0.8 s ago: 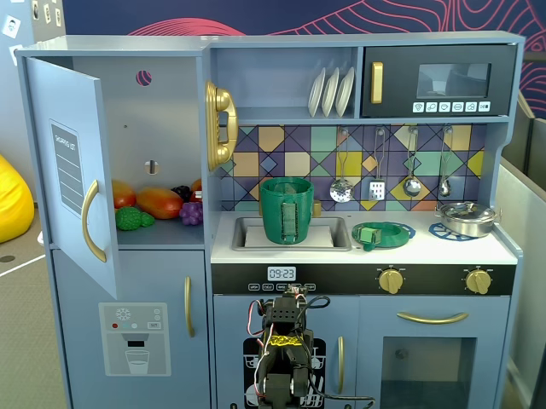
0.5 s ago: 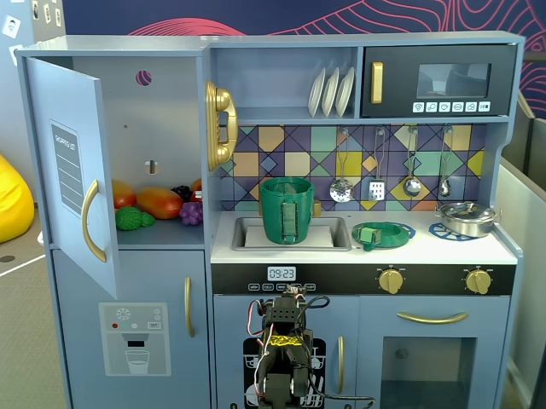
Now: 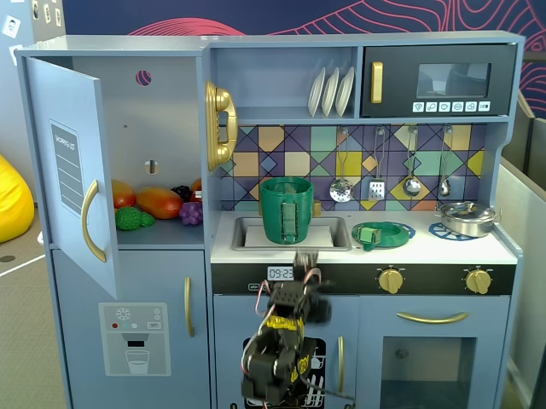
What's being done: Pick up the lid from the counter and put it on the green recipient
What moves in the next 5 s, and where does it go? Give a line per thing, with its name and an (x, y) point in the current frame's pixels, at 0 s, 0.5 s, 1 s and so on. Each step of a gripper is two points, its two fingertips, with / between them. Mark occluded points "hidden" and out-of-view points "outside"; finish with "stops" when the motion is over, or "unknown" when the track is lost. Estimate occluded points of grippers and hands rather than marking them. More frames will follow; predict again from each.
green lid: (381, 235) (381, 235) (381, 235) (381, 235) (381, 235) (378, 235) (376, 226) (358, 197) (313, 162) (298, 166) (286, 171)
black robot gripper: (305, 282)/(313, 283) (327, 254)/(347, 258) (344, 234)/(373, 242) (351, 229)/(382, 237) (357, 230)/(381, 235) (359, 232)/(376, 235) (357, 224)/(373, 227) (340, 196)/(356, 199) (300, 164)/(317, 164) (288, 167)/(305, 167) (277, 171)/(294, 171)

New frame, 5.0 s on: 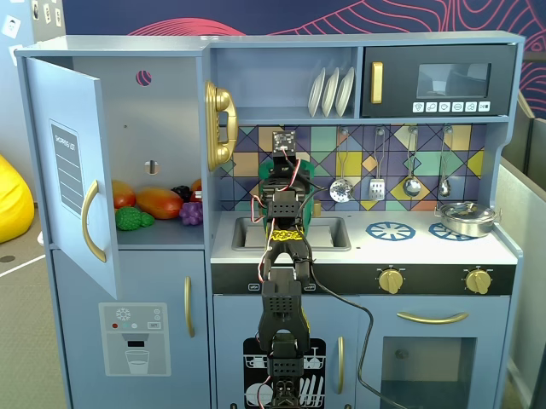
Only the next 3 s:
green lid: (286, 171) (287, 181) stops
black robot gripper: (277, 171)/(294, 171) (278, 180)/(295, 180) (277, 184)/(295, 184) (258, 180)/(295, 178) (266, 193)/(297, 192) (288, 250)/(300, 251) (288, 286)/(293, 287)

